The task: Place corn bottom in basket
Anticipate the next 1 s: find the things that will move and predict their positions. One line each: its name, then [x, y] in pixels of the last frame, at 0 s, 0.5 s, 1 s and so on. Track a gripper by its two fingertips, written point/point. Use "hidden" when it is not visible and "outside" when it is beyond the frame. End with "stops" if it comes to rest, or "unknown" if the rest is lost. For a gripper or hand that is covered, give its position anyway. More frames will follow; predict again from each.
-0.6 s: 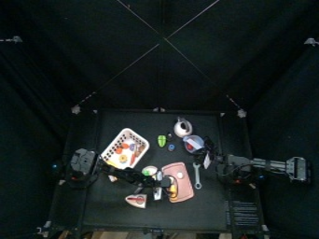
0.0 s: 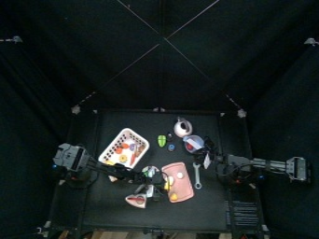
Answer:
yellow toy corn piece: [167, 186] [152, 178] [137, 154]
robot's left gripper: [168, 181]/[167, 191] [151, 173]/[150, 183] [134, 146]/[136, 155]

